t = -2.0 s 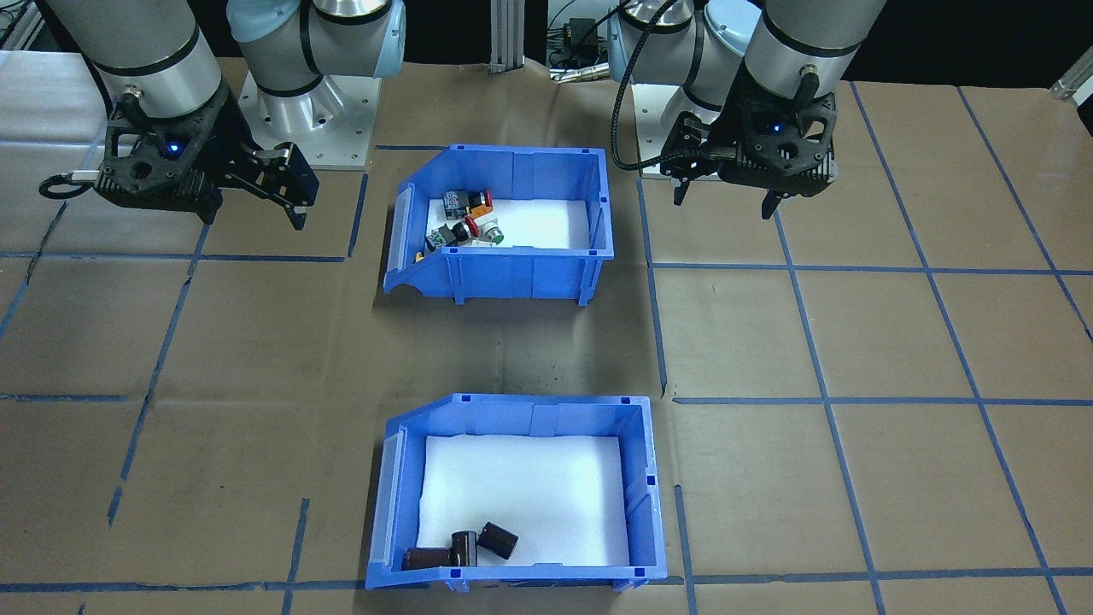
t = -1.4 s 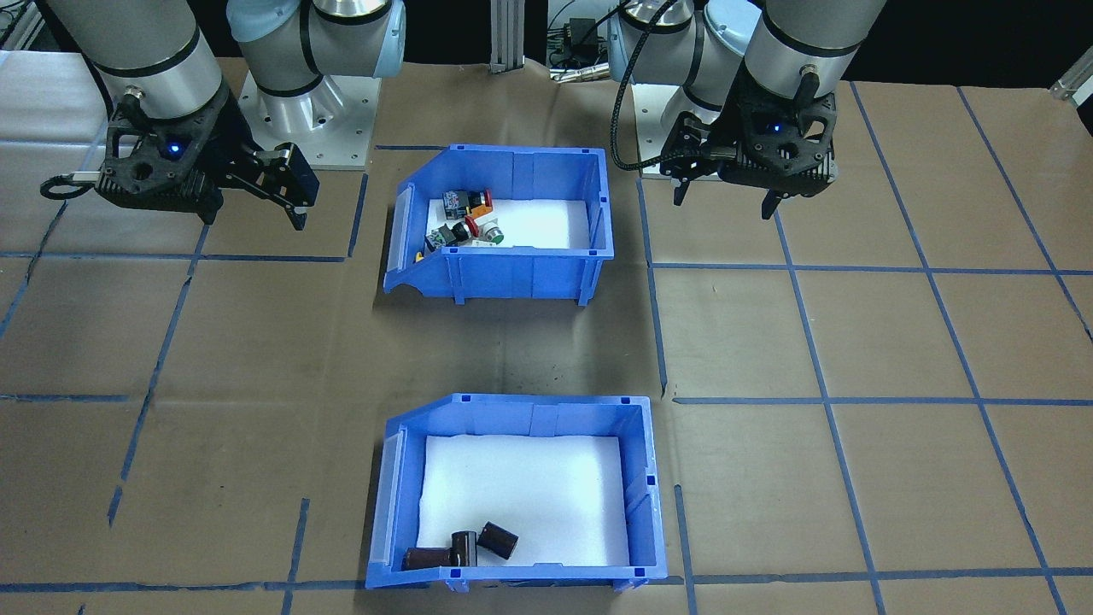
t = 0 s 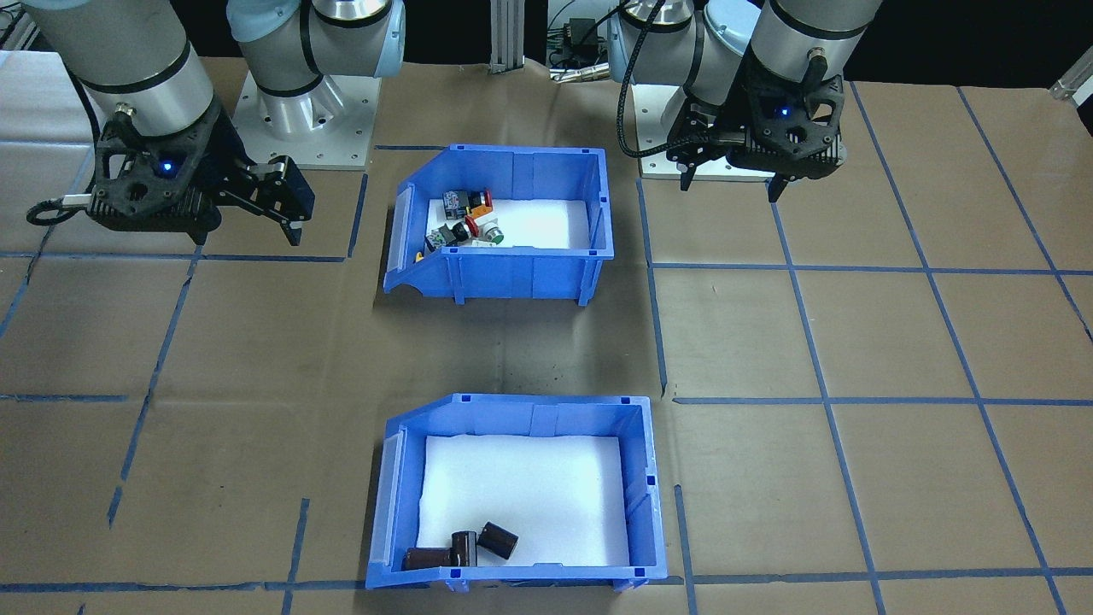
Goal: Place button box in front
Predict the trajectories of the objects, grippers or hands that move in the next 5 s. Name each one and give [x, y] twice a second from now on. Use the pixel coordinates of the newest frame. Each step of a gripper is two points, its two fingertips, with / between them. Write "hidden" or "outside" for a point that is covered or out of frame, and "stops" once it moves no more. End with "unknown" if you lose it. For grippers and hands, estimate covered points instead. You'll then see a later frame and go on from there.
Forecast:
blue bin with push buttons: [500, 226] [500, 226] [500, 226] [500, 226] [500, 226] [500, 226] [500, 226] [500, 226] [503, 230] [509, 241] [515, 251]
blue bin with black cylinders: [517, 492] [517, 492] [517, 492] [517, 492] [517, 492] [517, 492] [517, 492] [517, 492] [470, 500] [360, 517] [250, 535]
left gripper: [200, 243]/[295, 243] [206, 294]/[308, 280] [279, 337]/[360, 318] [398, 374]/[440, 355] [508, 410]/[515, 391] [525, 432]/[529, 411] [541, 455]/[544, 432] [551, 459]/[552, 442] [498, 462]/[499, 453] [369, 482]/[372, 473] [240, 503]/[245, 493]
right gripper: [683, 190]/[772, 202] [686, 207]/[769, 199] [661, 198]/[725, 182] [617, 171]/[653, 155] [576, 147]/[584, 130] [560, 153]/[567, 136] [545, 160]/[549, 142] [532, 161]/[535, 149] [525, 167]/[527, 158] [521, 180]/[524, 172] [518, 194]/[521, 186]

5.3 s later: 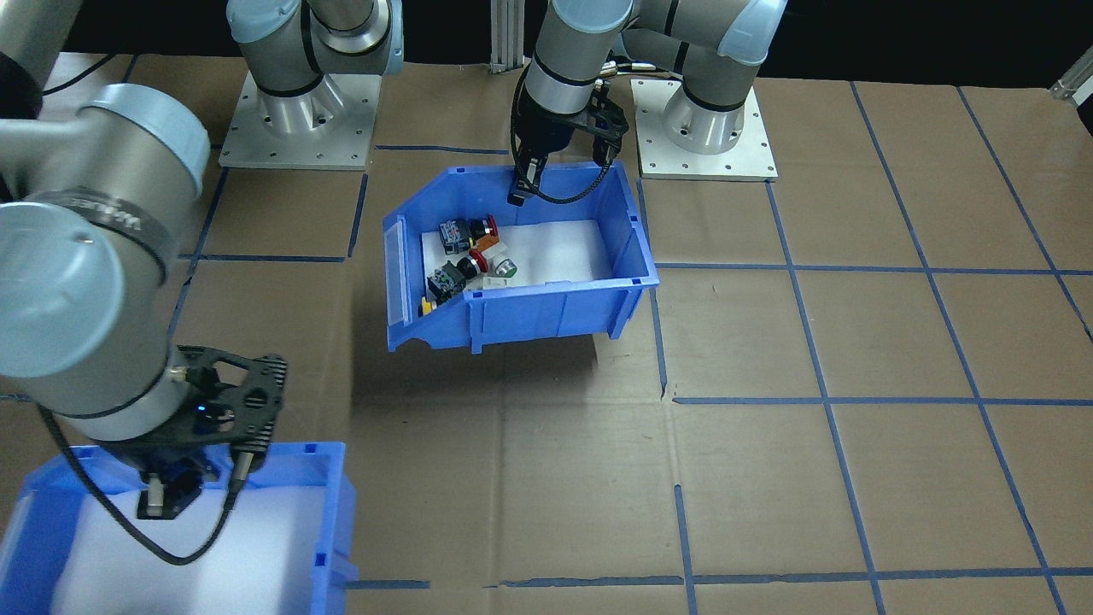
blue bin with push buttons: [519, 258] [495, 347] [470, 437] [465, 486] [479, 491] [484, 493] stops
blue bin with black cylinders: [178, 547] [154, 490] [130, 434] [121, 399] [127, 385] [133, 374] [139, 363] [158, 348] [212, 322] [265, 296] [317, 280]
left gripper: [155, 516]/[162, 506] [123, 445]/[130, 436] [90, 375]/[97, 366] [78, 332]/[85, 324] [88, 319]/[94, 312] [99, 308]/[104, 301] [109, 298]/[114, 290] [135, 283]/[139, 275] [203, 257]/[206, 249] [271, 231]/[273, 224] [331, 217]/[332, 210]
right gripper: [516, 203]/[519, 195] [496, 289]/[500, 281] [477, 375]/[480, 367] [473, 426]/[476, 417] [487, 437]/[491, 428] [494, 443]/[498, 433] [500, 448]/[503, 437] [523, 429]/[534, 416] [595, 350]/[634, 331] [667, 271]/[733, 245] [702, 214]/[784, 192]

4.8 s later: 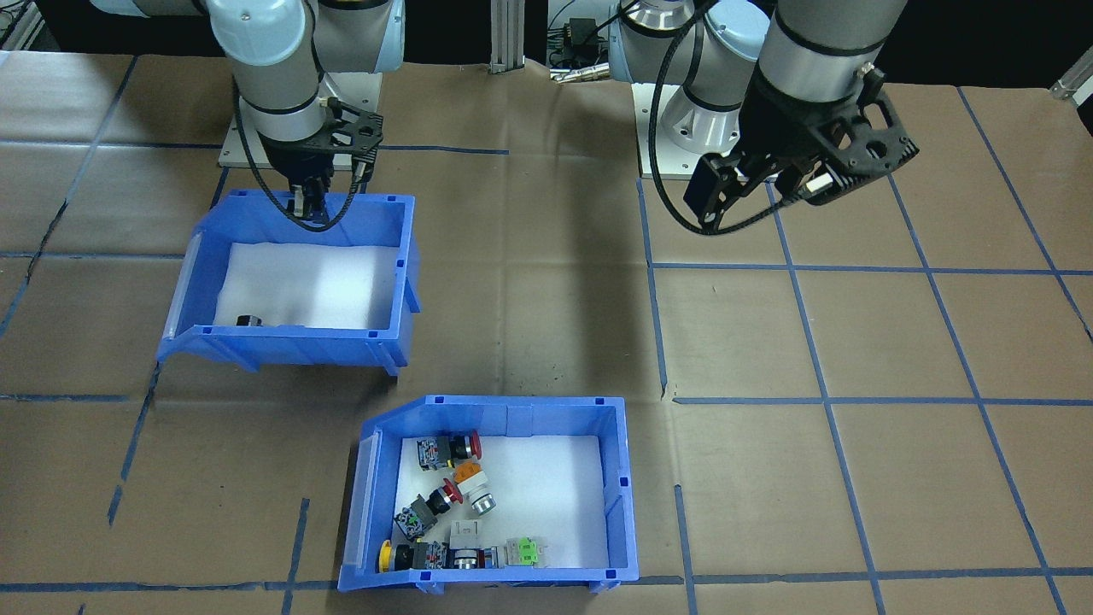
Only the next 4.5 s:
blue bin with black cylinders: [294, 282] [344, 278] [393, 274] [443, 270] stops
left gripper: [307, 217]/[309, 210] [358, 217]/[359, 210] [408, 217]/[409, 210] [459, 217]/[459, 210] [441, 205]/[440, 192] [406, 201]/[411, 185] [331, 227]/[371, 215] [257, 253]/[331, 244] [195, 274]/[298, 269] [205, 268]/[304, 266]
right gripper: [705, 229]/[786, 200] [699, 198]/[783, 182] [693, 167]/[780, 164] [687, 136]/[777, 147] [686, 139]/[775, 153] [685, 144]/[773, 159] [685, 146]/[772, 162] [685, 148]/[771, 164] [685, 151]/[771, 166] [687, 157]/[775, 171]

